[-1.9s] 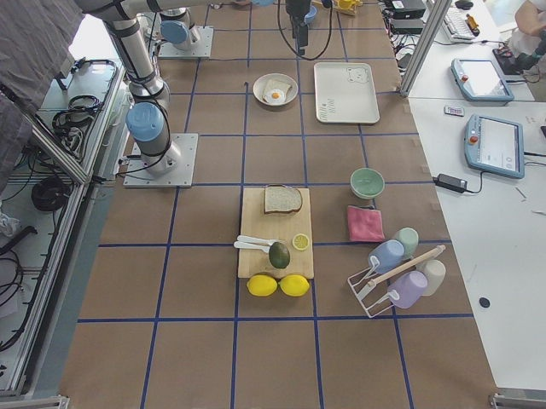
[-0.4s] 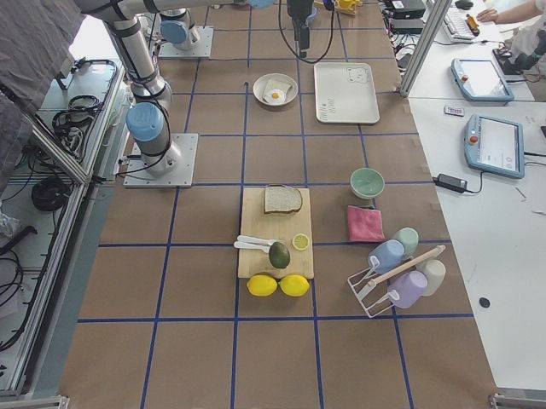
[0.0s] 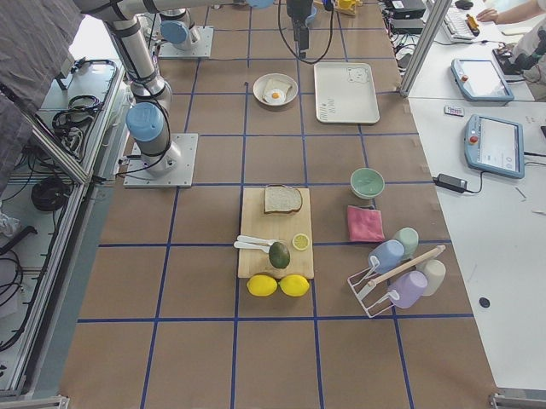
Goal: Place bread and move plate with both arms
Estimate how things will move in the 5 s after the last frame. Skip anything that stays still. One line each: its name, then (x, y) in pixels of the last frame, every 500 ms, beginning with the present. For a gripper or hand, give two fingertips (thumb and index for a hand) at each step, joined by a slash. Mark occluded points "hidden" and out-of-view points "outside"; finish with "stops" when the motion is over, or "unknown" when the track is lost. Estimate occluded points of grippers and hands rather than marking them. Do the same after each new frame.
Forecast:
person's hand: (482, 20)/(476, 17) (497, 24)/(491, 19) (504, 30)/(499, 25) (511, 36)/(506, 31) (511, 36)/(506, 31) (511, 36)/(505, 31) (511, 36)/(505, 31) (510, 36)/(504, 31) stops
robot's left gripper: outside outside outside outside outside outside outside outside outside outside outside/(288, 1)
robot's right gripper: (298, 42)/(303, 57) (298, 41)/(302, 57) (298, 43)/(303, 59) (301, 57)/(304, 74) (296, 107)/(294, 129) (286, 170)/(283, 194) (286, 189)/(282, 213) (284, 192)/(280, 216) (282, 195)/(279, 216) (280, 203)/(279, 210) (279, 205)/(278, 207)

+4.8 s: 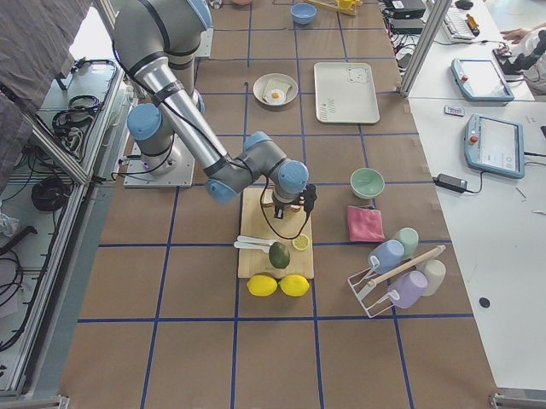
bread slice with brown crust: (282, 197) (288, 178) (294, 153) (299, 105) (295, 81) (281, 84) (278, 86) stops
robot's left gripper: outside/(289, 0) outside outside outside outside outside outside outside outside outside outside/(284, 9)
robot's right gripper: (279, 206)/(278, 208) (282, 190)/(282, 192) (295, 150)/(295, 152) (305, 97)/(305, 99) (295, 73)/(295, 75) (282, 74)/(282, 76) (275, 77)/(275, 79) (276, 81)/(276, 83) (280, 82)/(279, 94) (284, 72)/(282, 92) (302, 43)/(301, 63)

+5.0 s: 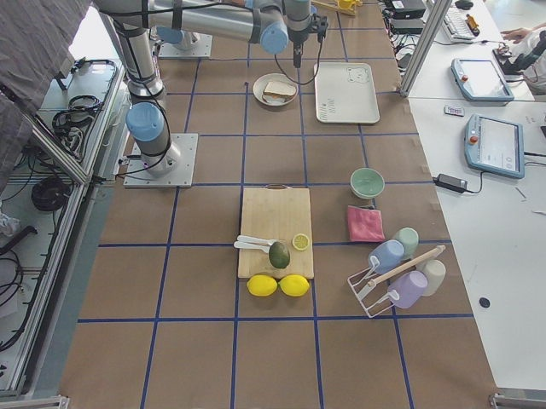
bread slice with brown crust: (279, 89) (279, 89) (279, 89) (279, 89) (282, 88) (296, 83) (310, 78) (323, 75) (332, 79) (340, 83) (346, 86)
round white plate: (276, 89) (276, 89) (276, 89) (276, 89) (278, 88) (292, 82) (306, 77) (319, 74) (328, 79) (336, 84) (342, 87)
robot's left gripper: outside/(284, 7) (268, 38)/(275, 50) (260, 64)/(269, 75) (260, 74)/(267, 82) (263, 79)/(264, 80) (271, 74)/(271, 74) (287, 66)/(288, 67) (309, 62)/(309, 62) (327, 69)/(327, 69) (328, 72)/(329, 72) (326, 68)/(331, 70)
robot's right gripper: (301, 45)/(299, 65) (304, 37)/(308, 55) (294, 38)/(299, 55) (296, 44)/(299, 61) stops

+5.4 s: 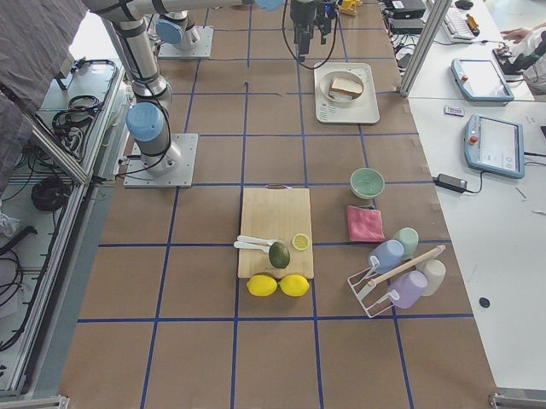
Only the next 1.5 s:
robot's left gripper: (313, 44)/(325, 49) (287, 11)/(296, 16) outside outside

